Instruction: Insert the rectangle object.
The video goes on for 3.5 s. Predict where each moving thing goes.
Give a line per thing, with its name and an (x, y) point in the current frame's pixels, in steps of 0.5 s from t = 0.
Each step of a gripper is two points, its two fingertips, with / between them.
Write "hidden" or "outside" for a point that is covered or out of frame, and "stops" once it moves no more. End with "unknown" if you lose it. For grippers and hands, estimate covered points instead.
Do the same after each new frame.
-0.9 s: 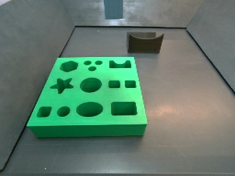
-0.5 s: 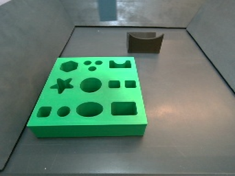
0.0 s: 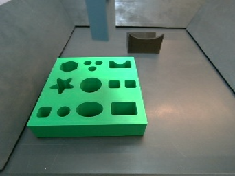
blue rectangular block: (100, 11) (98, 28) (96, 49) (97, 63) (105, 79) hidden hidden hidden
gripper: outside (105, 26)/(87, 21) (99, 49)/(87, 40) (94, 67)/(90, 55) (99, 88)/(101, 74) (113, 96)/(115, 81) (123, 96)/(123, 83) (124, 110)/(124, 96)

